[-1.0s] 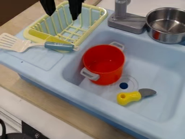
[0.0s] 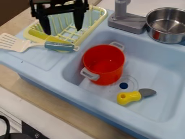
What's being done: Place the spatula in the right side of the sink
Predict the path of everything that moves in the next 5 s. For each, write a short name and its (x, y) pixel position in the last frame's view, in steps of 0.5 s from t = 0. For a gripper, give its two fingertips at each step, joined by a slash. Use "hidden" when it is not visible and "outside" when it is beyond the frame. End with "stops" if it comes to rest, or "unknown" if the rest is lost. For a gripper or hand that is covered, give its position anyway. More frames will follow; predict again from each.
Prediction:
white spatula with blue handle: (35, 45) (35, 45) (35, 45) (34, 43) (33, 41) (31, 39) (36, 24) (49, 11) (88, 17) (119, 46) (142, 63)
black robot gripper: (48, 34)/(79, 30) (49, 43)/(71, 30) (51, 55)/(66, 36) (53, 54)/(65, 38) (54, 53)/(65, 41) (55, 53)/(64, 43) (51, 42)/(61, 35) (51, 34)/(63, 31) (73, 45)/(87, 47) (101, 70)/(115, 73) (121, 88)/(136, 93)

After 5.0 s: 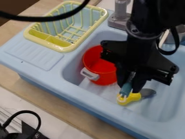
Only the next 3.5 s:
white spatula with blue handle: (142, 63) (140, 67) (141, 75) (147, 84) (151, 88) (153, 91) stops
black robot gripper: (121, 88)/(136, 93) (124, 93)/(139, 97) (128, 99)/(143, 104) (133, 105)/(148, 110) (137, 107)/(152, 113) (134, 90)/(157, 98) (125, 71)/(160, 82) (116, 58)/(150, 68)

